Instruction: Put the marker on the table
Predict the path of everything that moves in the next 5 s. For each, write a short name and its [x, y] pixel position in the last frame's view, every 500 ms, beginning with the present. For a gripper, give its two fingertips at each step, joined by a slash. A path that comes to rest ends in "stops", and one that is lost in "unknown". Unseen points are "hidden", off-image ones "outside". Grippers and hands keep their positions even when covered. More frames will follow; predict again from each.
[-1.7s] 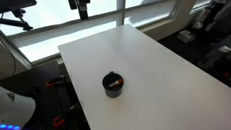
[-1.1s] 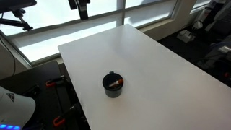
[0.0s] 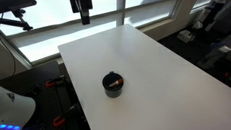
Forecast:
gripper: [87, 23]/[77, 13] [94, 43]/[86, 28] [96, 48]/[89, 32] [98, 58]/[92, 42] [105, 69]/[101, 52] [107, 72]/[103, 54] [109, 75]/[105, 58] [118, 77]/[113, 61] [120, 78]/[115, 62] [118, 82]/[114, 66] [118, 86]/[114, 70]

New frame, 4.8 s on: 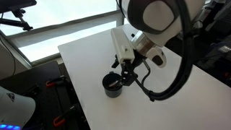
marker with red cap: [116, 83] [116, 83] [116, 83] [116, 83] [116, 83] [116, 84] [116, 84] [116, 85] [117, 86] [118, 85] [126, 79]
gripper: [118, 85]/[114, 68] [119, 87]/[115, 71] [119, 88]/[115, 71] [119, 90]/[115, 74] [122, 91]/[118, 77] [122, 91]/[119, 79] [121, 88]/[120, 84] [123, 86]/[122, 83] [123, 86]/[122, 83] [124, 85]/[124, 82] [135, 77]/[134, 74]

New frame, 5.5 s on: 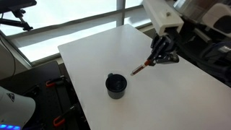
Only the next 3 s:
marker with red cap: [140, 68] [140, 75] [139, 82] [138, 88] [137, 92] [135, 96] [134, 98]
gripper: [151, 65]/[150, 62] [161, 69]/[160, 65] [157, 79]/[155, 75] [148, 88]/[147, 85] [140, 93]/[139, 90] [139, 94]/[139, 91] [139, 97]/[138, 88]

